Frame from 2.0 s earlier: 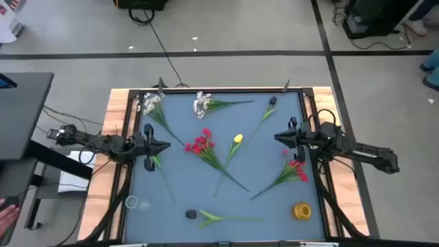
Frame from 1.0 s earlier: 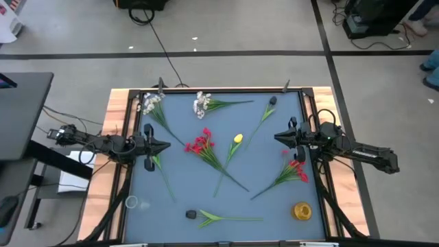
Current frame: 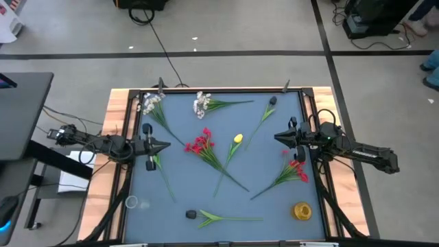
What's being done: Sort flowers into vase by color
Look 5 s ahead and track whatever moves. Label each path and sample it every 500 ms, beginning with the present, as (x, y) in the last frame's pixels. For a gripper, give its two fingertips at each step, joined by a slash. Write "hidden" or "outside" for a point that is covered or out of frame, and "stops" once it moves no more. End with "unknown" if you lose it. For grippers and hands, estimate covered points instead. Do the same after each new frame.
white flower bunch: (214, 104) (214, 104) (214, 104) (214, 104) (214, 104) (214, 104) (214, 104) (214, 104) (214, 97) (211, 83) (207, 68)
robot's left gripper: (170, 145)/(170, 146) (169, 138)/(170, 139) (165, 130)/(166, 131) (154, 115)/(155, 115) (157, 116)/(159, 117) (165, 123)/(168, 126) (169, 128)/(172, 129) (170, 129)/(173, 130) (168, 128)/(171, 129) (169, 127)/(171, 128) (168, 120)/(170, 121)
robot's right gripper: (275, 138)/(274, 136) (275, 137)/(274, 135) (283, 114)/(283, 114) (277, 109)/(277, 109) (254, 102)/(255, 103) (242, 105)/(245, 104) (240, 101)/(243, 97) (239, 104)/(240, 100) (239, 105)/(239, 104) (236, 98)/(236, 98) (232, 89)/(232, 89)

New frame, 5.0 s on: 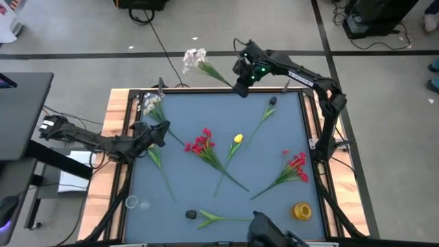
white flower bunch: (207, 69) (209, 64) (210, 64) (207, 74) (205, 84) (210, 96) (213, 100) (214, 99) (233, 89) (245, 112) (267, 132)
robot's left gripper: (168, 121)/(170, 122) (183, 102)/(189, 107) (212, 92)/(217, 101) (220, 97)/(223, 106) (221, 100)/(222, 104) (222, 114)/(222, 114) (222, 118)/(222, 118) (221, 117)/(221, 119) (202, 103)/(204, 114) (185, 104)/(184, 117) (185, 104)/(184, 118)
robot's right gripper: (233, 89)/(233, 89) (233, 93)/(233, 93) (230, 101)/(230, 101) (229, 110)/(229, 110) (227, 117)/(227, 116) (232, 117)/(234, 111) (221, 116)/(221, 108) (211, 112)/(211, 110) (229, 97)/(230, 97) (242, 118)/(243, 117) (264, 140)/(264, 139)

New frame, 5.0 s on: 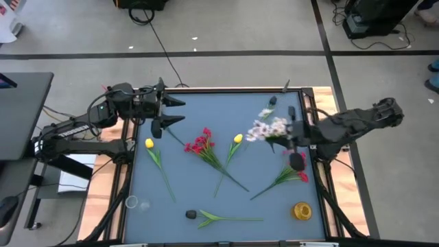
white flower bunch: (268, 133) (305, 155) (339, 174) (352, 181) (349, 186) (342, 191) (327, 195) (319, 198) (322, 197) (327, 196) (327, 197)
robot's right gripper: (266, 140)/(266, 139) (298, 163)/(298, 162) (330, 186)/(329, 186) (346, 192)/(345, 191) (341, 197)/(340, 196) (335, 203)/(334, 202) (321, 206)/(319, 204) (320, 206)/(309, 200) (328, 203)/(315, 199) (341, 203)/(322, 198) (341, 210)/(322, 200)

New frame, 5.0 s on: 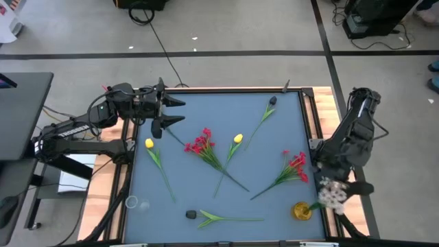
white flower bunch: (327, 197) (324, 193) (324, 189) stops
white flower bunch: (158, 113) (158, 113) (158, 113) (158, 113) (158, 113) (158, 113) (158, 113) (158, 113) (158, 113) (167, 108) (189, 95)
robot's left gripper: (185, 104)/(184, 118) (185, 104)/(184, 118) (185, 104)/(184, 118) (185, 104)/(184, 118) (185, 101)/(184, 114) (186, 101)/(186, 113) (186, 102)/(186, 110) (162, 121)/(171, 117) (157, 126)/(166, 120) (157, 126)/(165, 122) (175, 119)/(175, 119)
robot's right gripper: (341, 210)/(322, 200) (343, 197)/(324, 184) (284, 143)/(285, 126) (242, 132)/(246, 120) (221, 128)/(228, 121) (219, 113)/(225, 109) (222, 113)/(229, 109) (230, 127)/(238, 124) (229, 136)/(236, 132) (230, 141)/(236, 136) (230, 143)/(236, 137)

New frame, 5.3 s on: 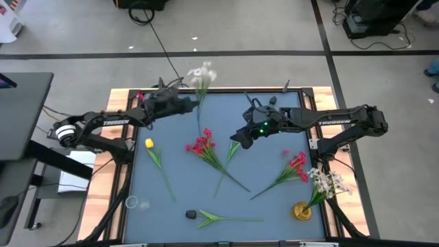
white flower bunch: (202, 88) (218, 91) (230, 97) (231, 99) (237, 101) (256, 108) (278, 126) (302, 150) (314, 175) (316, 195) (308, 207)
robot's left gripper: (200, 102)/(200, 102) (212, 110)/(212, 110) (218, 113)/(218, 113) (219, 116)/(219, 117) (212, 108)/(213, 116) (184, 102)/(185, 112) (183, 107)/(183, 119) stops
robot's right gripper: (231, 138)/(237, 133) (225, 123)/(230, 116) (221, 116)/(226, 108) (222, 113)/(224, 109) (227, 109)/(227, 109) (252, 117)/(252, 116) (270, 141)/(269, 141) (299, 173)/(298, 172) (319, 194)/(318, 194) (316, 203)/(315, 203) (325, 205)/(313, 201)

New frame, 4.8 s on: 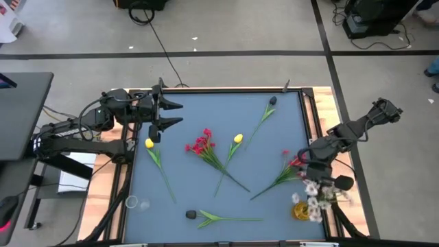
white flower bunch: (309, 203) (305, 213) (305, 223) (305, 232) stops
black tulip: (264, 117) (264, 117) (264, 117) (264, 117) (264, 117) (264, 117) (264, 117) (265, 117) (264, 115) (261, 102) (263, 119)
robot's right gripper: (317, 203)/(311, 201) (340, 203)/(322, 200) (274, 139)/(272, 127) (243, 109)/(250, 105) (242, 115)/(250, 117) (258, 120)/(264, 121) (262, 115)/(267, 117) (263, 118)/(267, 120) (262, 116)/(262, 117) (256, 110)/(256, 110) (263, 124)/(263, 124)

